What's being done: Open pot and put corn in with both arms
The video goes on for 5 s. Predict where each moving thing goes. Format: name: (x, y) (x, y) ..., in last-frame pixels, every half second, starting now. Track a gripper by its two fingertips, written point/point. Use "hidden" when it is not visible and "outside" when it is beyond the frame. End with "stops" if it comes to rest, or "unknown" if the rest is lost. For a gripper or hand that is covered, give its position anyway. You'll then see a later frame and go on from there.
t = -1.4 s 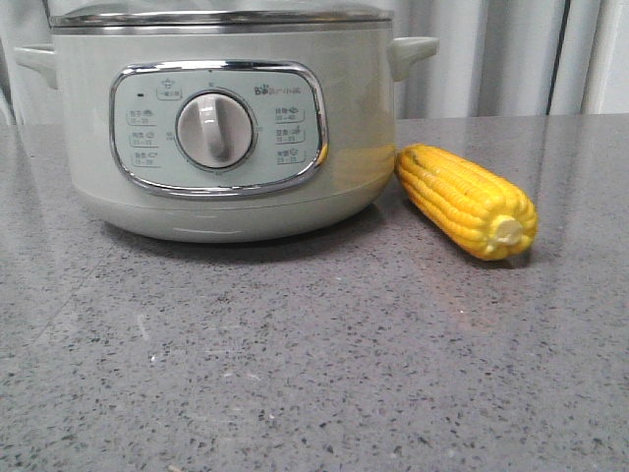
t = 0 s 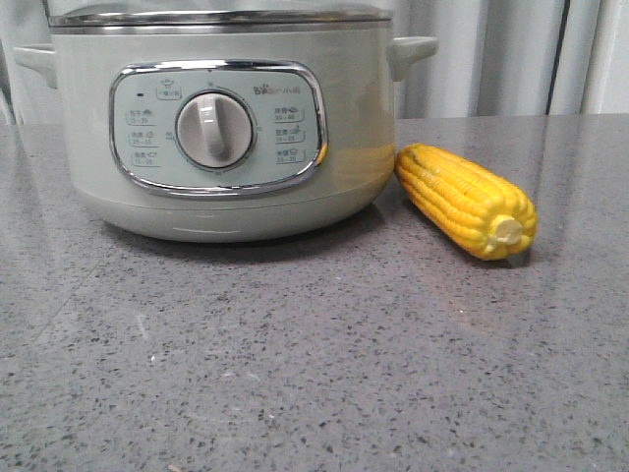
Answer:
right gripper: outside outside outside outside outside outside outside outside (528, 136)/(612, 143) (450, 165)/(537, 172) outside

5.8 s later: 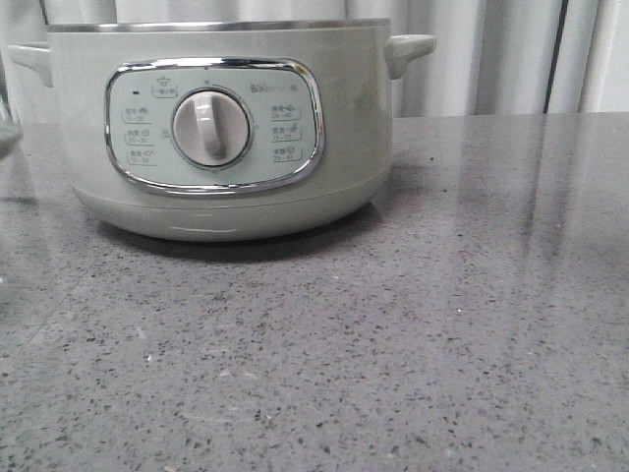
glass pot lid: (7, 138) (22, 205) (26, 205) (30, 205) (31, 210) stops
right gripper: outside outside (244, 27)/(300, 24) (226, 41)/(297, 39) outside outside outside outside outside outside outside

